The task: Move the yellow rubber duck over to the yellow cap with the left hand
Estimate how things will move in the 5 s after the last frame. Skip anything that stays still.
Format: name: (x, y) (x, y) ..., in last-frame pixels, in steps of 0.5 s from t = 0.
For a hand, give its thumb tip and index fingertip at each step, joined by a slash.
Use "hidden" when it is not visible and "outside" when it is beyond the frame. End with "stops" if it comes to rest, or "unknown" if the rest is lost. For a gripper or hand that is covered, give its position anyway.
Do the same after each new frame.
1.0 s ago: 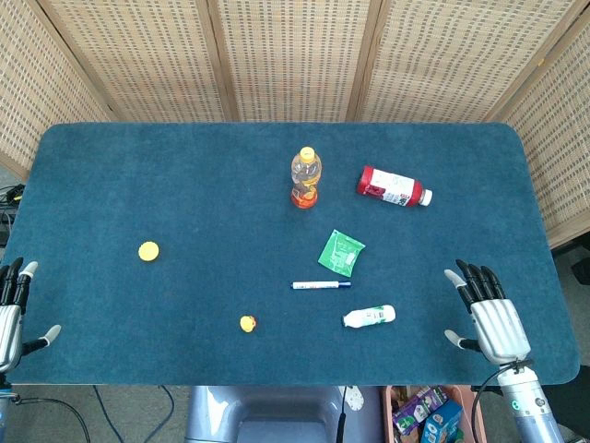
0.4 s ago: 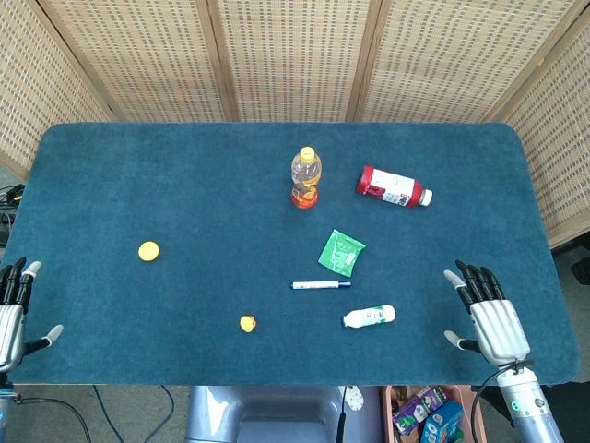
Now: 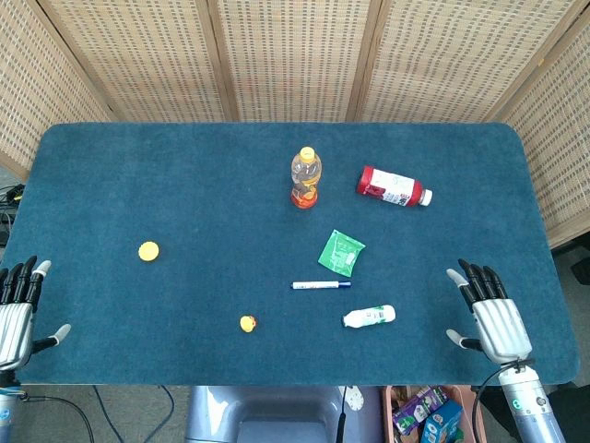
yellow rubber duck: (248, 324) (248, 324) (248, 324) (248, 324) (248, 324) (248, 324) (247, 325) (246, 323) (222, 296) (170, 259) (138, 241)
left robot hand: (68, 327)/(48, 263) (118, 330)/(122, 275) (186, 337)/(204, 299) (220, 330)/(239, 300) (232, 331)/(251, 305) (237, 332)/(255, 307) (239, 331)/(255, 310) (237, 330)/(253, 309) (215, 305)/(228, 282) (164, 269)/(169, 248) (135, 250)/(136, 232)
right robot hand: (449, 331)/(449, 271) (452, 330)/(454, 269) (458, 327)/(464, 265) (465, 323)/(473, 262) (468, 322)/(479, 260) (471, 321)/(483, 259) stops

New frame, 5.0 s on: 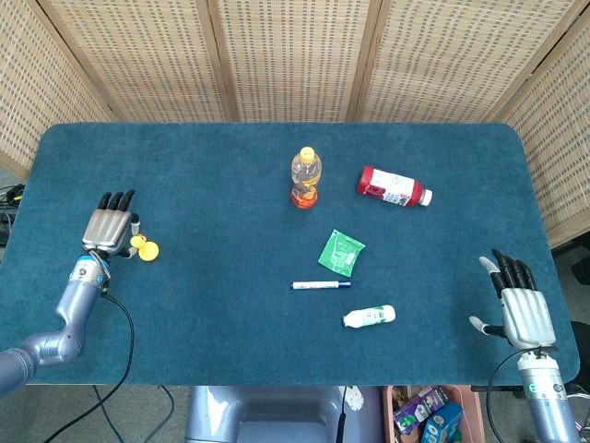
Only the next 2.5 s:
yellow rubber duck: (138, 241) (152, 247) (143, 251) (148, 250) stops
left robot hand: (135, 250)/(136, 232) (147, 257)/(149, 237) (138, 259)/(141, 241) (144, 258)/(151, 229) (139, 257)/(142, 197) (91, 317)/(83, 254)

